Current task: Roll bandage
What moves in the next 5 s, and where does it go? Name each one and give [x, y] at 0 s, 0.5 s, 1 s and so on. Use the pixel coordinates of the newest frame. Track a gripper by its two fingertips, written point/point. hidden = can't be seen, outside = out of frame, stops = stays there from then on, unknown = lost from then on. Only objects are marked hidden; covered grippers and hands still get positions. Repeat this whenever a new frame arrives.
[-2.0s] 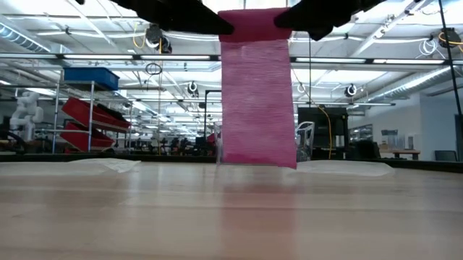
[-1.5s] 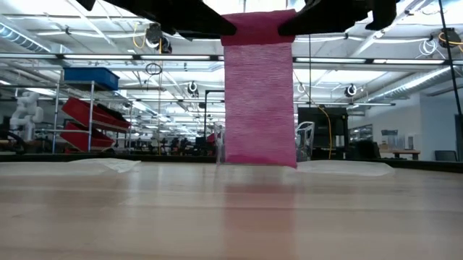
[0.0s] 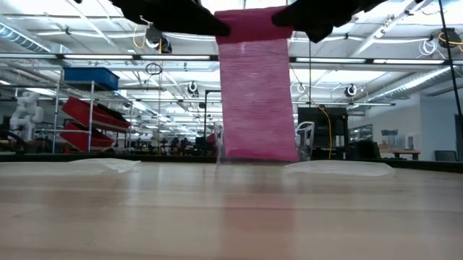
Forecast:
pink bandage: [256, 84] [263, 76] [263, 76] [260, 79] [256, 73] [256, 72] [258, 73] [252, 73] [251, 71] [255, 70] [256, 72]
robot's left gripper: [233, 34]/[231, 34] [240, 24]/[238, 18] [239, 21]/[239, 20] [237, 27]/[236, 27] [231, 25]/[230, 26] [235, 19]/[229, 16] [239, 22]/[237, 16] [238, 21]/[237, 21] [233, 27]/[233, 27] [238, 28]/[239, 23] [239, 30]/[240, 25]
robot's right gripper: [270, 25]/[270, 26] [280, 25]/[280, 25] [281, 25]/[280, 25] [280, 19]/[279, 22] [276, 7]/[275, 14] [278, 23]/[278, 24] [279, 38]/[278, 37] [278, 26]/[277, 30] [276, 9]/[274, 17] [275, 37]/[275, 37] [277, 39]/[277, 39]

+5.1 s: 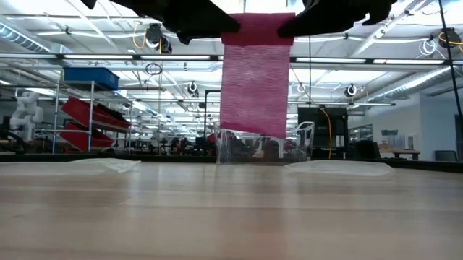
pink bandage: [255, 73] [252, 74] [252, 61] [254, 66] [253, 70] [251, 74] [251, 71] [254, 66] stops
robot's left gripper: [238, 32]/[239, 28] [237, 31]/[237, 30] [235, 27]/[234, 27] [235, 24]/[235, 23] [240, 24]/[237, 15] [238, 36]/[239, 31] [236, 39]/[236, 38] [234, 35]/[234, 35] [237, 34]/[237, 28] stops
robot's right gripper: [277, 36]/[276, 36] [279, 26]/[278, 30] [278, 5]/[277, 14] [279, 27]/[279, 27] [281, 37]/[281, 37] [277, 50]/[277, 50] [279, 35]/[277, 40] [277, 19]/[275, 27] [277, 38]/[277, 38] [277, 48]/[276, 48] [279, 41]/[279, 41]

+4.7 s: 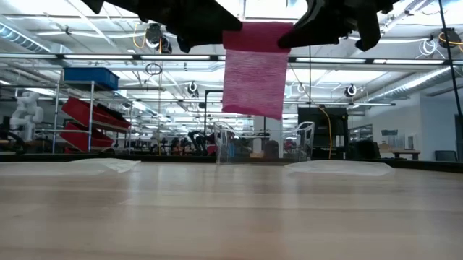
pink bandage: [255, 69] [255, 65] [256, 60] [258, 54] [261, 49] [263, 44] [263, 46] [264, 47] [263, 44] [259, 56] [259, 62]
robot's left gripper: [238, 36]/[241, 26] [239, 30]/[239, 29] [238, 29]/[237, 28] [235, 26]/[235, 26] [237, 22]/[237, 22] [242, 4]/outside [244, 18]/[244, 8] [243, 30]/[243, 29] [241, 35]/[241, 34] [238, 38]/[237, 35] [242, 43]/[240, 27]
robot's right gripper: [279, 46]/[279, 46] [279, 41]/[279, 41] [282, 25]/[280, 29] [278, 10]/[276, 18] outside/[280, 0] [286, 8]/[285, 9] [287, 26]/[286, 26] [287, 28]/[285, 32] outside/[284, 9] [279, 31]/[279, 31] [282, 47]/[281, 47]

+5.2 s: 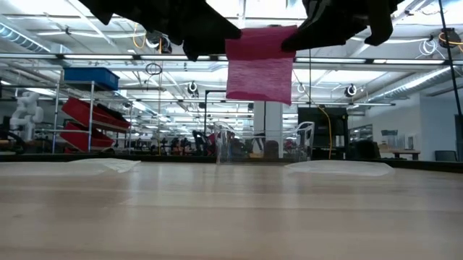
pink bandage: [260, 64] [258, 62] [259, 43] [259, 46] [259, 50] [259, 53] [258, 48] [258, 42] stops
robot's left gripper: [241, 44]/[241, 32] [241, 39]/[240, 38] [239, 30]/[239, 30] [239, 28]/[237, 27] [241, 34]/[242, 25] [241, 36]/[242, 32] [240, 35]/[240, 34] [238, 34]/[238, 35] [240, 29]/[240, 27] stops
robot's right gripper: [281, 53]/[280, 53] [283, 43]/[281, 45] [284, 6]/[281, 20] [281, 15]/[281, 16] [283, 40]/[282, 40] [282, 48]/[282, 48] [286, 28]/[284, 32] [285, 6]/[279, 28] [277, 24]/[276, 25] [279, 36]/[279, 36] [280, 36]/[279, 36]

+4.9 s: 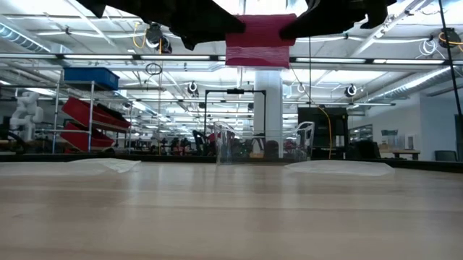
pink bandage: [260, 40] [259, 37] [258, 24] [262, 22] [261, 29] [260, 35] [260, 27] [260, 24] [260, 31] [262, 29] [262, 24]
robot's left gripper: [243, 32]/[244, 27] [243, 29]/[243, 28] [241, 22]/[241, 22] [244, 12]/[242, 6] [246, 21]/[247, 9] [243, 25]/[243, 24] [243, 18]/[243, 17] [240, 18]/[240, 18] [244, 25]/[241, 10] [244, 24]/[244, 14] [243, 26]/[243, 25]
robot's right gripper: [279, 38]/[279, 38] [285, 20]/[282, 27] outside/[278, 13] [280, 18]/[280, 19] [281, 29]/[281, 29] [280, 41]/[279, 41] [288, 3]/[282, 18] [282, 22]/[281, 25] [281, 41]/[281, 41] [284, 39]/[284, 39] [287, 30]/[286, 29]

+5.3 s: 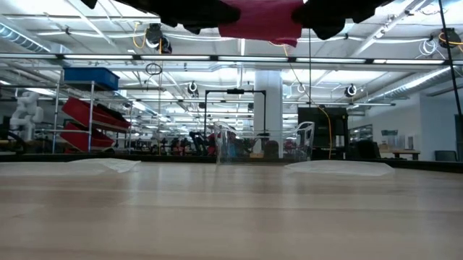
pink bandage: [260, 19] [256, 16] [257, 17] [254, 22] [247, 35] [241, 47] [231, 64] [216, 87] [214, 74] [214, 77] [208, 82]
clear plastic wrapper: [339, 168] [339, 168] [339, 168] [339, 168] [339, 168] [339, 168] [339, 168] [339, 168] [328, 168] [332, 177] [341, 183]
robot's left gripper: [241, 25]/[241, 24] [237, 31]/[237, 31] [236, 35]/[236, 34] [241, 22]/[241, 19] [240, 27]/[241, 24] [231, 33]/[231, 33] [215, 73]/[216, 73] [202, 83]/[202, 83] [203, 73]/[203, 72] [202, 68]/[202, 68] [189, 72]/[188, 71]
robot's right gripper: [293, 13]/[289, 16] [285, 0]/[282, 7] outside/[275, 12] [273, 10]/[273, 12] [274, 21]/[274, 24] [298, 52]/[298, 64] [321, 136]/[326, 134] [335, 175]/[337, 171] [315, 158]/[315, 158] [327, 153]/[320, 155] [323, 142]/[312, 153]

